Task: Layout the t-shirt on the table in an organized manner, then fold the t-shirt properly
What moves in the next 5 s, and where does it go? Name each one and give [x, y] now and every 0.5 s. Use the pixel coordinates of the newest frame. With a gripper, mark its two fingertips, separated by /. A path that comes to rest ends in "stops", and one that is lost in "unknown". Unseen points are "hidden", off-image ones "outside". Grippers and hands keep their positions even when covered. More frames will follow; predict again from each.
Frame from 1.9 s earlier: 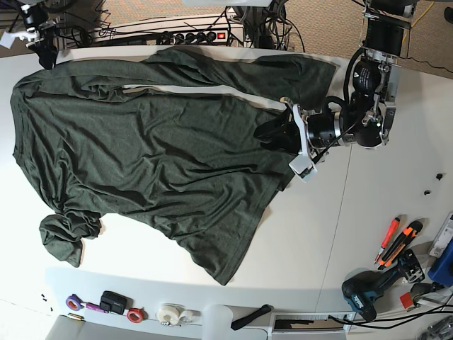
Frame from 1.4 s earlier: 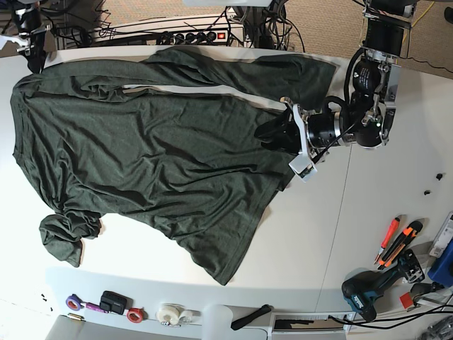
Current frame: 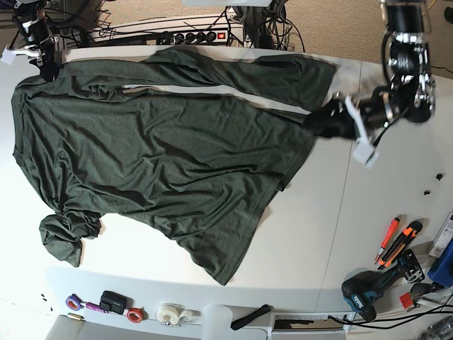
dark green t-shirt: [157, 147] [157, 147] [157, 147] [157, 147] [157, 147] [157, 147] [157, 147] [156, 148] [155, 149] [154, 155] [154, 162]
robot's left gripper: [316, 137]/[307, 130] [328, 92]/[319, 86] [328, 86]/[319, 80] [349, 93]/[339, 88] [341, 92]/[331, 86] [314, 84]/[305, 78] [312, 80]/[311, 80] [300, 80]/[300, 79] [298, 99]/[297, 97] [304, 143]/[302, 141] [322, 201]/[320, 199]
robot's right gripper: [60, 76]/[60, 76] [60, 76]/[60, 76] [60, 76]/[60, 76] [61, 76]/[61, 76] [61, 76]/[61, 76] [61, 76]/[61, 76] [62, 76]/[62, 76] [68, 74]/[68, 74] [49, 83]/[49, 83] [45, 94]/[45, 93] [34, 126]/[34, 125]

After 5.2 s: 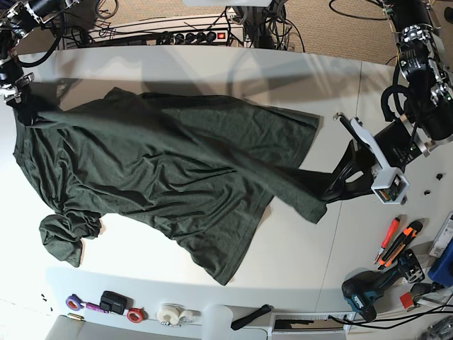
robot's left gripper: [326, 201]/[325, 199] [335, 182]/[334, 181] [304, 147]/[303, 146] [314, 159]/[313, 158] [320, 161]/[306, 150] [320, 160]/[305, 149] [313, 155]/[298, 145] stops
robot's right gripper: [35, 121]/[35, 121] [38, 116]/[38, 116] [39, 115]/[39, 115] [40, 113]/[40, 113] [35, 121]/[33, 116] [31, 124]/[30, 119] [28, 102]/[28, 98] [75, 104]/[74, 100] [87, 103]/[87, 100] [99, 80]/[96, 77] [93, 86]/[85, 87]

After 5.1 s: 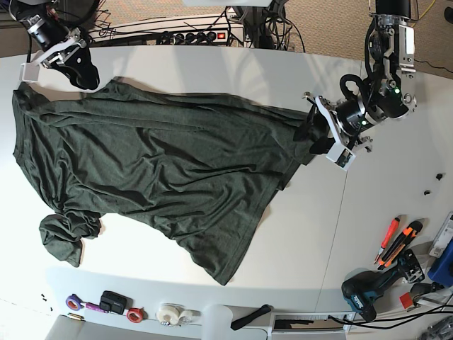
dark green t-shirt: [152, 163] [152, 163] [152, 163] [152, 163] [152, 163] [152, 163] [152, 163] [152, 163] [155, 159] [163, 149] [167, 144]
robot's left gripper: [312, 153]/[298, 143] [313, 152]/[298, 142] [313, 152]/[298, 141] [313, 152]/[298, 141] [318, 154]/[303, 144] [345, 145]/[325, 138] [323, 133]/[305, 128] [315, 129]/[309, 128] [320, 119]/[319, 119] [348, 99]/[346, 99] [341, 92]/[340, 92]
robot's right gripper: [99, 81]/[92, 82] [98, 69]/[93, 65] [102, 82]/[98, 77] [117, 91]/[112, 87] [116, 95]/[115, 95] [116, 94]/[116, 94] [117, 94]/[116, 93] [117, 93]/[116, 93] [121, 84]/[120, 83] [115, 64]/[115, 63] [113, 60]/[112, 59]

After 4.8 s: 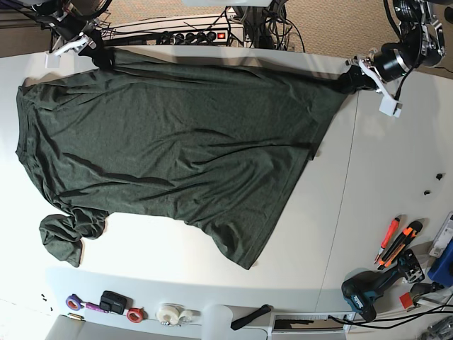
robot's left gripper: [342, 93]/[341, 93] [342, 92]/[339, 91] [345, 93]/[334, 90] [350, 100]/[338, 97] [362, 118]/[348, 114] [362, 124]/[347, 119] [360, 125]/[345, 120] [358, 126]/[344, 121] stops
robot's right gripper: [113, 60]/[112, 60] [113, 62]/[111, 60] [114, 65]/[109, 62] [66, 60]/[61, 56] [47, 63]/[42, 59] [47, 65]/[43, 61] [97, 69]/[93, 67] [66, 66]/[62, 63] [111, 66]/[106, 63] [114, 60]/[108, 57] [114, 61]/[108, 57]

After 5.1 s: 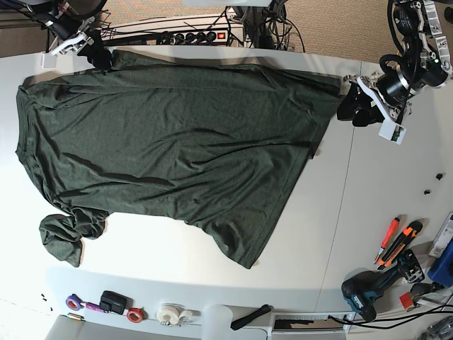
dark green t-shirt: [167, 144] [167, 144] [167, 144] [167, 144] [167, 144] [167, 144] [166, 144] [163, 153] [160, 161] stops
robot's left gripper: [356, 126]/[342, 120] [355, 125]/[341, 120] [357, 119]/[340, 116] [356, 106]/[340, 102] [346, 102]/[330, 99] [330, 96]/[328, 96] [320, 101]/[318, 100] [316, 123]/[315, 122] [331, 150]/[330, 150] [332, 151]/[331, 150] [336, 152]/[328, 149]
robot's right gripper: [113, 60]/[108, 57] [112, 56]/[112, 56] [112, 56]/[112, 56] [112, 56]/[112, 56] [112, 56]/[112, 56] [112, 56]/[112, 56] [110, 66]/[110, 66] [104, 93]/[104, 93] [92, 106]/[92, 106] [91, 105]/[91, 105] [95, 110]/[86, 107]

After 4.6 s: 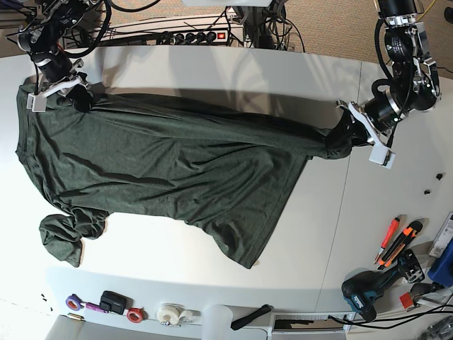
robot's left gripper: [332, 151]/[331, 150] [336, 152]/[328, 149] [337, 152]/[325, 147] [327, 153]/[315, 148] [327, 154]/[315, 148] [326, 154]/[315, 148] [326, 153]/[315, 148] [353, 148]/[333, 145] [337, 133]/[321, 134] [303, 133]/[286, 130] [293, 132]/[291, 131]
robot's right gripper: [91, 105]/[91, 105] [93, 112]/[84, 109] [55, 111]/[48, 107] [19, 88]/[12, 82] [42, 71]/[41, 64] [30, 83]/[28, 74] [41, 94]/[38, 86] [43, 93]/[42, 92] stops

